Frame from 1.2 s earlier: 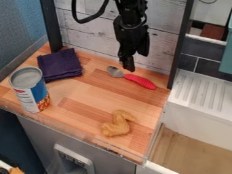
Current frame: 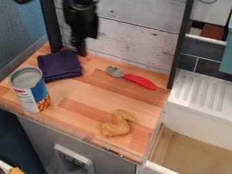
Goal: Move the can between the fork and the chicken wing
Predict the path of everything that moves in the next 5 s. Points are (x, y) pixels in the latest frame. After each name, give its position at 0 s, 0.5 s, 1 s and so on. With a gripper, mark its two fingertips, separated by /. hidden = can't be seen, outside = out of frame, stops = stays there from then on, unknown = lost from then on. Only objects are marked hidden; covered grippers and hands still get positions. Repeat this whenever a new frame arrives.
blue and white can: (30, 90) (30, 90) (30, 90) (30, 90) (35, 91) (45, 92) (70, 90) (95, 88) (113, 88) (129, 88) (137, 88)
black robot gripper: (79, 54)/(84, 56) (35, 54)/(40, 55) (4, 64)/(9, 64) (0, 81)/(3, 81) (9, 93)/(13, 92) (22, 101)/(28, 101) (49, 98)/(53, 98) (75, 96)/(79, 95) (94, 96)/(98, 95) (109, 96)/(114, 95) (116, 94)/(121, 94)

